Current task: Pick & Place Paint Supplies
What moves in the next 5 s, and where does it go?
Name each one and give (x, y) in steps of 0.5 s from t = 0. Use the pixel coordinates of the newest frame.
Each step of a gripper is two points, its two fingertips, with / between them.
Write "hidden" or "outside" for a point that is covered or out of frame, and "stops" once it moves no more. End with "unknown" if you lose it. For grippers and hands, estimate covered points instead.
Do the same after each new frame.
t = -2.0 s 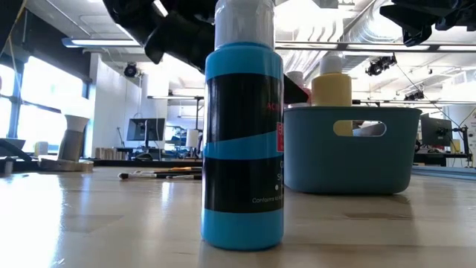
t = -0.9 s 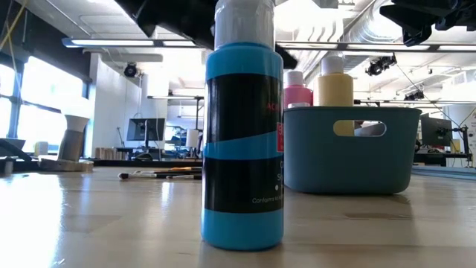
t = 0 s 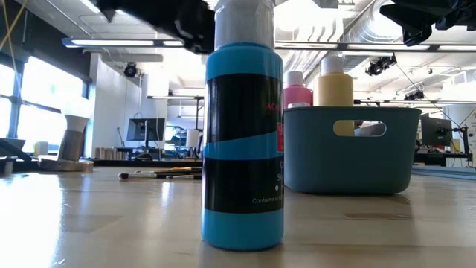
robot's left gripper: (251, 53)/(252, 52) (202, 45)/(202, 44) (178, 42)/(177, 41) (171, 47)/(171, 46) (170, 49)/(171, 48) (170, 51)/(170, 51) (172, 52)/(172, 51) (164, 39)/(165, 38) (171, 83)/(172, 82) (166, 120)/(167, 118) (168, 139)/(174, 134)
robot's right gripper: outside/(382, 9) (385, 5)/(377, 16) stops

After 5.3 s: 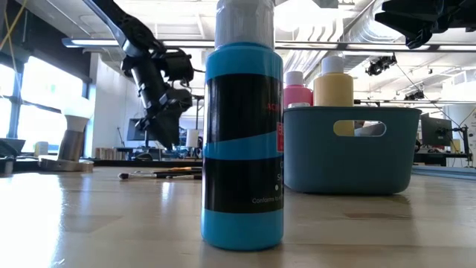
black-handled paintbrush with gold ferrule: (201, 169) (201, 169) (201, 169) (201, 169) (201, 169) (201, 169) (201, 169) (201, 168) (200, 163) (199, 139) (201, 79)
robot's left gripper: (171, 147)/(177, 143) (171, 159)/(178, 156) (172, 162)/(179, 159) (175, 161)/(181, 159) (174, 162)/(182, 159) (172, 170)/(180, 168) (172, 170)/(178, 169) (173, 171)/(174, 170) (174, 171)/(174, 171) (181, 145)/(181, 145) (155, 88)/(155, 88)

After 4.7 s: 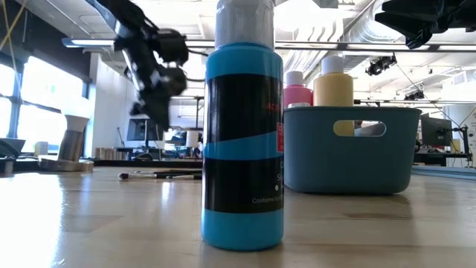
black-handled paintbrush with gold ferrule: (198, 130) (204, 46) (210, 16) (219, 40) (225, 44) (225, 42) (225, 39) (225, 39) (225, 36) (224, 30) hidden
robot's left gripper: (170, 130)/(170, 130) (163, 49)/(163, 49) (162, 13)/(162, 13) (174, 34)/(174, 34) (179, 38)/(179, 38) (179, 34)/(179, 34) (180, 33)/(180, 33) (180, 31)/(180, 31) (180, 29)/(180, 29) (176, 17)/(176, 12) outside
robot's right gripper: (384, 7)/(377, 17) (389, 0)/(379, 13) outside (312, 9)/(314, 6) (271, 29)/(276, 14) (251, 48)/(255, 31) (252, 47)/(254, 35) (253, 43)/(254, 38) (254, 43)/(254, 41) (256, 42)/(256, 41) (275, 24)/(276, 23)

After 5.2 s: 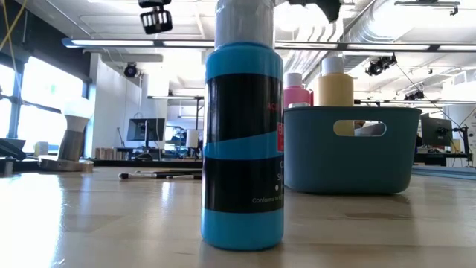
black-handled paintbrush with gold ferrule: hidden hidden hidden (374, 2) (369, 3) (361, 4) (359, 4) (359, 4) (354, 3) (344, 2) (336, 6)
robot's right gripper: outside outside outside outside outside outside outside/(350, 0) outside/(350, 1) outside/(350, 1) outside outside

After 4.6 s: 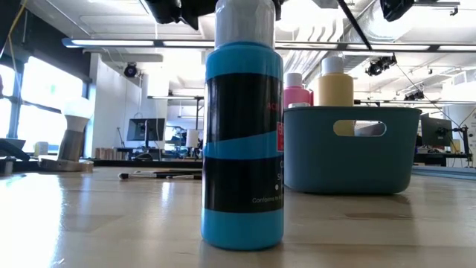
black-handled paintbrush with gold ferrule: (341, 2) (335, 7) (330, 10) (331, 9) (330, 8) (339, 2) (380, 2) hidden hidden hidden hidden
robot's right gripper: outside outside outside/(313, 2) outside outside outside outside outside outside outside outside

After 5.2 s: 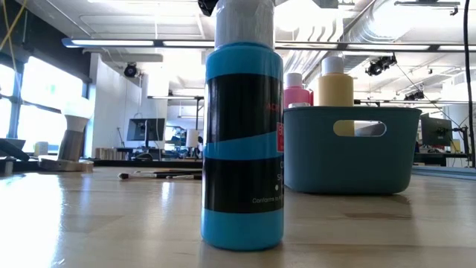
robot's left gripper: outside outside outside outside outside outside outside (245, 8)/outside outside outside outside

